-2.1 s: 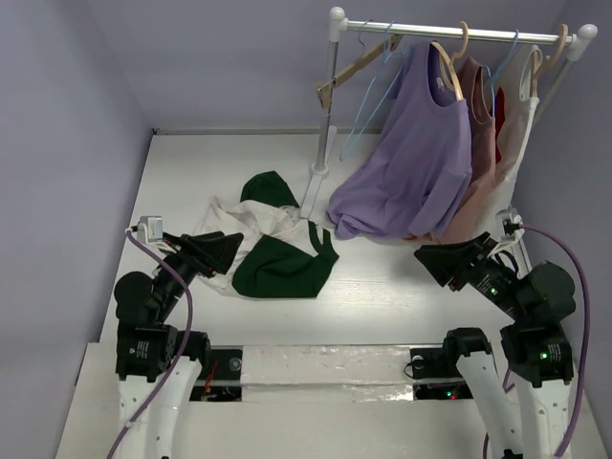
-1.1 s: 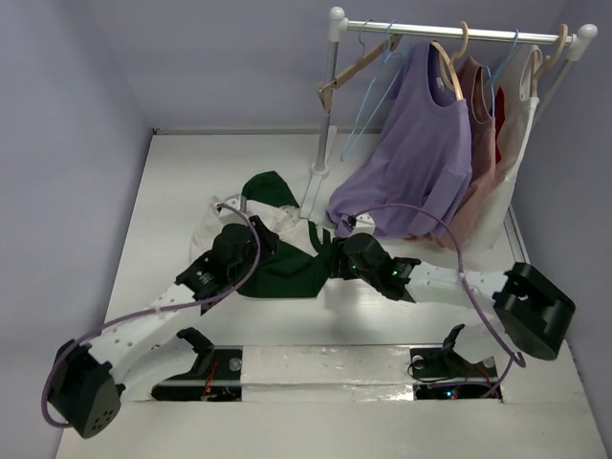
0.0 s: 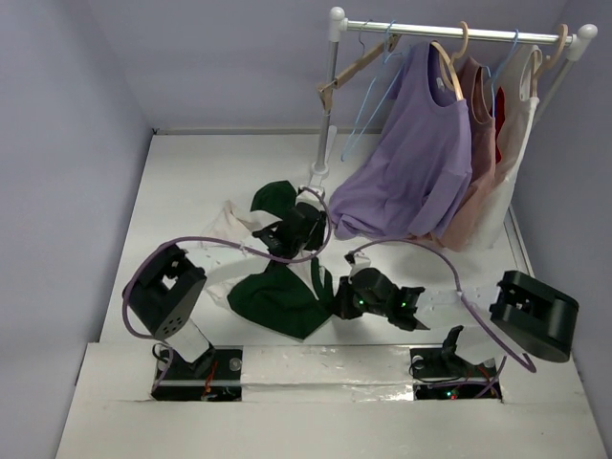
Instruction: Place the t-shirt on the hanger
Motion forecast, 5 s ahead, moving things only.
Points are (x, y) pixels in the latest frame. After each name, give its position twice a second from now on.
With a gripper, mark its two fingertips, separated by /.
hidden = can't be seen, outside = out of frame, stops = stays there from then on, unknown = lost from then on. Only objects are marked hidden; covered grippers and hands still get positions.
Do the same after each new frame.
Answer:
white and green t-shirt: (268, 262) (271, 264) (272, 264) (277, 269) (283, 276) (285, 281) (286, 281) (287, 281) (288, 281) (288, 281) (283, 281)
robot's left gripper: (309, 233)/(318, 235) (300, 250)/(312, 252) (293, 302)/(309, 306) (299, 288)/(299, 288) (282, 304)/(294, 305) (323, 287)/(331, 290) (342, 280)/(352, 283) (340, 275)/(345, 277) (337, 266)/(343, 268) (341, 266)/(341, 266) (329, 260)/(329, 260)
robot's right gripper: (329, 305)/(329, 305) (336, 281)/(347, 281) (318, 268)/(319, 268) (295, 226)/(296, 225) (348, 286)/(360, 284) (369, 267)/(371, 267) (366, 283)/(368, 283) (358, 283)/(367, 284) (354, 292)/(355, 292) (361, 295)/(361, 295) (345, 282)/(362, 283)

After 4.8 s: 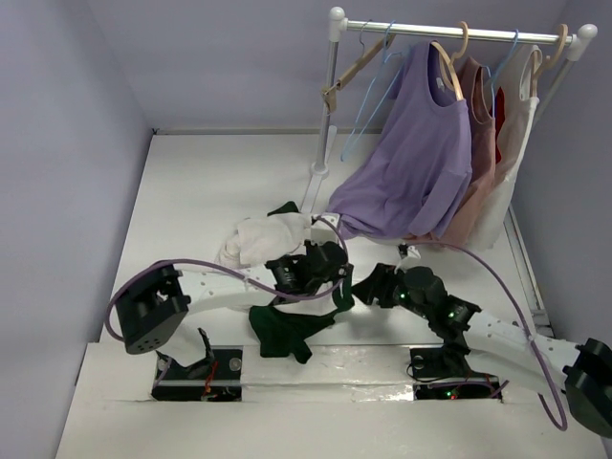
light blue wire hanger: (374, 96) (374, 96) (374, 96) (374, 96) (374, 96) (374, 96) (374, 96) (374, 96) (374, 96) (376, 97) (387, 100)
robot's left gripper: (334, 258)/(334, 258) (320, 257)/(320, 257) (306, 245)/(306, 245) (305, 246)/(305, 246) (307, 248)/(307, 248) (293, 233)/(293, 233) (303, 241)/(303, 241) (312, 241)/(312, 241) stops
robot's right gripper: (350, 286)/(366, 287) (341, 283)/(342, 283) (345, 263)/(360, 258) (326, 263)/(332, 261) (321, 259)/(325, 257) (341, 259)/(342, 259) (351, 242)/(366, 239) (357, 116)/(379, 118) (361, 88)/(376, 92) (360, 100)/(360, 101) (371, 94)/(371, 94)

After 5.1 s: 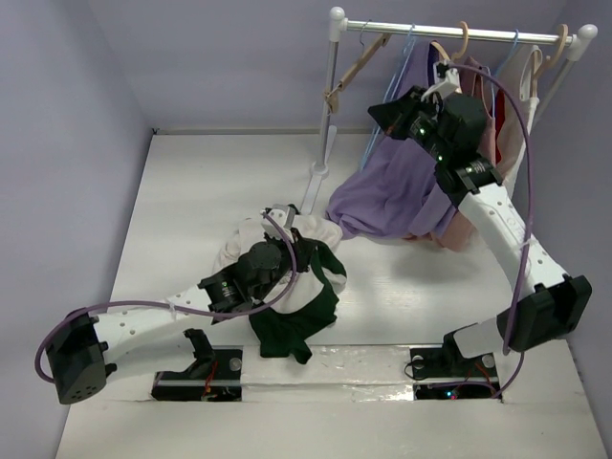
white and green t-shirt: (282, 279) (283, 278) (283, 273) (283, 273) (283, 273) (280, 273) (285, 264) (291, 243) (295, 233) (308, 242) (311, 249)
light blue wire hanger: (390, 100) (379, 184) (370, 268) (366, 274) (349, 278) (332, 261) (316, 235) (296, 210) (311, 204) (324, 224) (326, 228)
robot's left gripper: (313, 240)/(313, 240) (303, 222)/(303, 222) (294, 198)/(294, 198) (297, 196)/(297, 196) (300, 199)/(300, 199) (295, 203)/(295, 203) (306, 215)/(306, 215) (302, 222)/(302, 222) (240, 202)/(264, 199) (245, 167)/(275, 167) (282, 158)/(282, 158)
robot's right gripper: (372, 107)/(372, 107) (367, 211)/(367, 211) (379, 296)/(379, 296) (376, 297)/(376, 297) (358, 303)/(358, 303) (338, 276)/(338, 276) (313, 252)/(314, 252) (286, 233)/(286, 233) (310, 248)/(310, 247) (328, 271)/(328, 271) (335, 272)/(335, 272)

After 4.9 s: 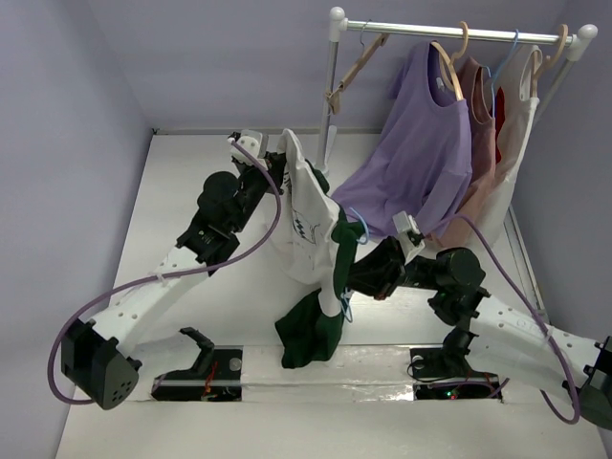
white and green t-shirt: (313, 245) (304, 264) (298, 274) (303, 260) (310, 248) (305, 256) (306, 258) (307, 259) (302, 257) stops
light blue wire hanger: (329, 227) (316, 233) (300, 235) (335, 222) (354, 200) (330, 207) (326, 210) (323, 212) (320, 208) (316, 212) (316, 212)
robot's left gripper: (284, 154)/(284, 154) (261, 223)/(261, 223) (290, 251)/(290, 251) (287, 244)/(287, 244) (262, 252)/(262, 252) (259, 225)/(276, 224) (308, 207)/(326, 211) (332, 206)/(332, 206) (329, 218)/(346, 227) (255, 175)/(278, 167) (298, 177)/(318, 170)
robot's right gripper: (332, 274)/(332, 274) (337, 262)/(337, 262) (315, 240)/(315, 240) (354, 221)/(354, 221) (371, 218)/(371, 218) (346, 219)/(346, 219) (343, 221)/(343, 221) (341, 222)/(341, 222) (335, 214)/(335, 214) (332, 217)/(332, 217) (331, 218)/(331, 218)

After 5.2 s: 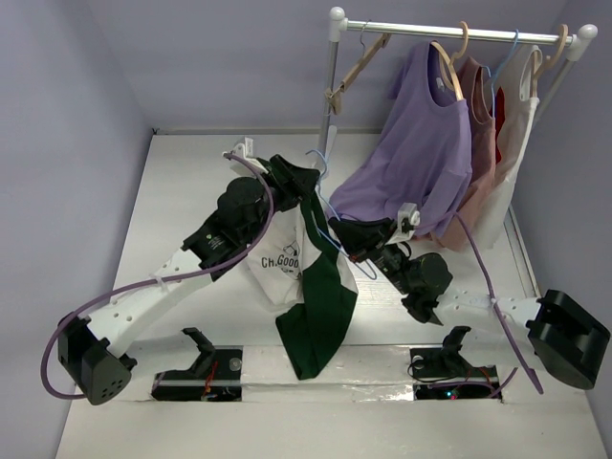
white and green t-shirt: (300, 260) (301, 255) (295, 255) (293, 255) (292, 253) (291, 249) (289, 245) (288, 245) (288, 250) (290, 266) (292, 270)
light blue wire hanger: (316, 212) (309, 204) (286, 204) (281, 207) (280, 204) (281, 197) (283, 189) (281, 190) (278, 196) (273, 221) (274, 227)
robot's left gripper: (301, 179)/(316, 173) (302, 174)/(302, 174) (280, 175)/(280, 175) (276, 180)/(276, 180) (278, 185)/(278, 185) (276, 168)/(276, 168) (277, 158)/(278, 158) (272, 155)/(272, 155) (273, 166)/(273, 166) (268, 197)/(268, 197) (270, 209)/(270, 209)
robot's right gripper: (330, 218)/(330, 218) (317, 220)/(317, 220) (333, 223)/(339, 215) (316, 263)/(325, 257) (306, 246)/(308, 245) (320, 261)/(320, 261) (325, 273)/(325, 273) (321, 278)/(321, 278) (317, 284)/(318, 284) (305, 290)/(305, 290) (291, 278)/(308, 266)

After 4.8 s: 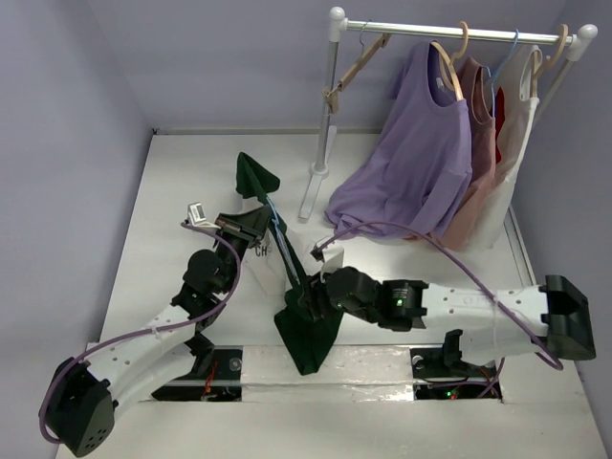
white and green t-shirt: (290, 268) (295, 273) (295, 274) (294, 268) (300, 268) (304, 266) (307, 265) (311, 265) stops
light blue wire hanger: (273, 225) (276, 231) (274, 236) (302, 230) (319, 231) (326, 229) (331, 227) (338, 227) (342, 226) (346, 229) (350, 232)
robot's left gripper: (268, 204)/(268, 204) (273, 213)/(273, 213) (271, 219)/(275, 216) (239, 206)/(255, 195) (250, 199)/(265, 195) (266, 190)/(273, 189) (264, 182)/(264, 182) (265, 187)/(275, 189) (283, 193)/(283, 193) (260, 177)/(260, 177) (245, 177)/(245, 177)
robot's right gripper: (299, 298)/(315, 287) (281, 240)/(303, 228) (279, 215)/(279, 215) (311, 206)/(311, 206) (327, 207)/(327, 207) (332, 200)/(332, 200) (338, 197)/(338, 197) (350, 195)/(350, 195) (351, 195)/(351, 195) (353, 197)/(353, 197) (371, 210)/(371, 210)

